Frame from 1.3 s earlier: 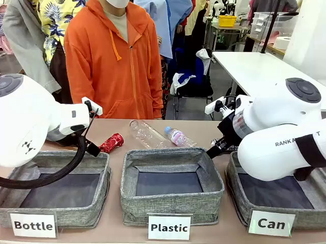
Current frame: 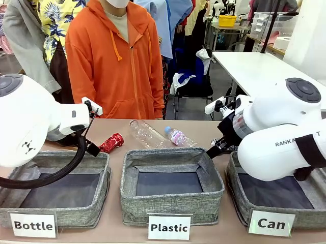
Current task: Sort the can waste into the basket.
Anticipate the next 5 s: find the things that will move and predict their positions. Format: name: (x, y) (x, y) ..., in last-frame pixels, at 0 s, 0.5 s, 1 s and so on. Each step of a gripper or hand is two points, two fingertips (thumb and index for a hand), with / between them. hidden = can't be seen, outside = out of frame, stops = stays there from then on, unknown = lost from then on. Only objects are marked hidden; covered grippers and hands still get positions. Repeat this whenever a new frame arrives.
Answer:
large clear plastic bottle: (151, 138) (151, 138) (151, 138) (151, 138) (151, 138) (151, 138) (151, 138) (151, 138) (154, 135) (158, 142) (163, 180)
hand on the left: outside outside outside outside outside outside (129, 110)/(130, 116) (147, 121)/(147, 128) (150, 118)/(146, 128) (154, 126)/(147, 138) (160, 155)/(153, 164)
robot's left gripper: (97, 154)/(80, 143) (101, 150)/(84, 139) (102, 124)/(84, 121) (1, 95)/outside outside outside stops
robot's right gripper: (224, 142)/(207, 154) (226, 136)/(208, 147) (241, 121)/(221, 118) (320, 111)/(309, 89) outside outside (302, 129)/(286, 110) (267, 142)/(243, 139) (270, 137)/(245, 135) (235, 123)/(221, 131) (223, 119)/(225, 133)

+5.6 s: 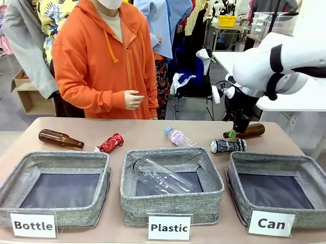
black soda can: (229, 146) (229, 146) (229, 146) (229, 146) (229, 142) (243, 114) (275, 124) (286, 135) (280, 153) (265, 178) (262, 188)
small plastic bottle with blue cap: (181, 139) (181, 139) (181, 139) (181, 139) (181, 139) (181, 139) (181, 139) (183, 145) (185, 159) (186, 175) (186, 175)
hand on the left: (138, 92)/(144, 97) (132, 92)/(135, 98) (130, 93)/(133, 98) (133, 94)/(137, 98) (140, 95)/(144, 100) (161, 120)/(165, 123) (173, 136)/(181, 133) (173, 143)/(184, 137) (174, 145)/(180, 144) (165, 124)/(166, 129) (139, 93)/(143, 98)
robot's right gripper: (225, 123)/(230, 137) (224, 135)/(230, 148) (221, 144)/(228, 156) (222, 152)/(224, 154) (221, 149)/(224, 153) (233, 125)/(233, 125) (265, 134)/(265, 134) (278, 151)/(279, 154) (273, 147)/(277, 155) (272, 142)/(279, 158) (266, 141)/(270, 154)

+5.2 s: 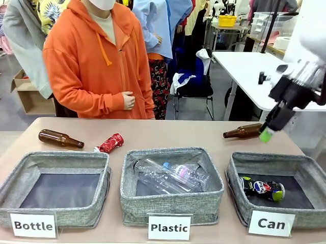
brown glass bottle: (246, 131) (246, 131) (246, 131) (246, 131) (244, 131) (238, 128) (189, 124) (140, 121) (96, 139) (65, 181) (64, 186)
hand on the left: (132, 93)/(134, 98) (132, 93)/(134, 98) (136, 94)/(138, 99) (142, 94)/(145, 99) (144, 94)/(147, 99) (145, 95)/(148, 101) (130, 101)/(130, 110) (116, 107)/(113, 119) (96, 130)/(86, 142) (73, 167)/(52, 177) (84, 146)/(71, 158)
hand on the right: outside outside outside (190, 122)/(197, 125) (231, 125)/(240, 130) (227, 124)/(235, 132) (188, 112)/(193, 122) (150, 101)/(151, 113) (127, 94)/(125, 107) (125, 94)/(124, 107) (128, 99)/(128, 111)
robot's left gripper: outside outside outside outside outside outside (22, 100)/(12, 107) (90, 121)/(76, 109) (57, 106)/(41, 100) outside outside
robot's right gripper: (262, 133)/(262, 139) (283, 117)/(283, 103) (325, 113)/outside (311, 113)/(317, 91) (313, 113)/(320, 91) stops

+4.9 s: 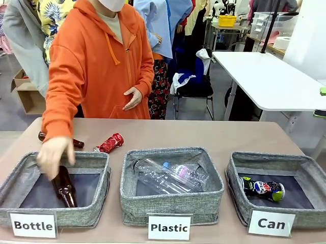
brown glass bottle: (64, 187) (65, 186) (64, 187) (64, 187) (64, 187) (64, 187) (64, 187) (67, 186) (70, 185) stops
brown glass bottle: (60, 140) (60, 139) (60, 139) (60, 139) (60, 139) (59, 139) (56, 133) (51, 150) (46, 172) (43, 186) (44, 187)
hand on the left: (73, 164)/(54, 177) (130, 75)/(138, 78) (125, 72)/(130, 77) (127, 76)/(132, 80) outside (61, 131)/(54, 145) (58, 125)/(47, 142) (77, 114)/(71, 129) (102, 102)/(102, 112) (121, 91)/(125, 98) (129, 84)/(133, 89)
hand on the right: (124, 94)/(123, 108) (144, 119)/(148, 124) outside (150, 119)/(152, 123) (151, 120)/(153, 124) (152, 120)/(154, 125) (152, 120)/(154, 125) (151, 120)/(153, 124) (150, 119)/(152, 124) stops
robot's left gripper: outside outside (14, 99)/(5, 96) (95, 149)/(87, 136) (112, 145)/(101, 130) (35, 98)/(30, 89) outside outside outside outside (7, 101)/outside

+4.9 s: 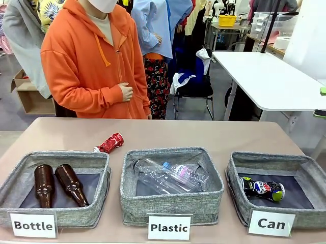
crushed red can: (109, 144) (109, 144) (109, 144) (109, 144) (109, 144) (109, 144) (109, 145) (108, 144) (108, 143) (105, 132) (72, 127)
hand on the left: (128, 84)/(132, 88) (130, 83)/(134, 89) (134, 84)/(137, 89) (138, 84)/(141, 89) (142, 83)/(144, 89) stops
hand on the right: (148, 118)/(150, 123) (153, 118)/(155, 123) (152, 118)/(154, 123) (154, 119)/(156, 123) (156, 119)/(158, 124) stops
robot's left gripper: outside (60, 122)/(47, 107) (96, 146)/(84, 131) (102, 142)/(91, 124) (115, 141)/(105, 127) (112, 144)/(102, 134) (117, 153)/(109, 143) (116, 153)/(111, 146) (113, 150)/(113, 149) (112, 141)/(110, 137) (86, 127)/(86, 122)

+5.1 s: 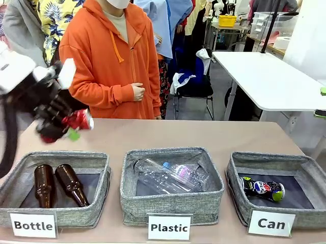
black soda can: (262, 189) (262, 189) (262, 189) (262, 189) (262, 189) (261, 187) (259, 184) stops
crushed red can: (65, 126) (58, 143) (129, 145) (230, 152) (291, 158) (288, 175) (277, 198) (272, 198) stops
robot's left gripper: (78, 137)/(79, 132) (69, 155)/(72, 148) (147, 158)/(149, 152) (265, 155)/(264, 148) (301, 176)/(300, 169) (301, 177)/(296, 158) (301, 178)/(296, 156) (295, 171)/(289, 147) (268, 132)/(253, 118) (176, 89)/(161, 92) (80, 118)/(77, 133)
robot's right gripper: (314, 113)/(321, 91) (313, 113)/(321, 91) outside outside outside outside outside outside outside (271, 125)/(279, 104) (247, 141)/(255, 120)

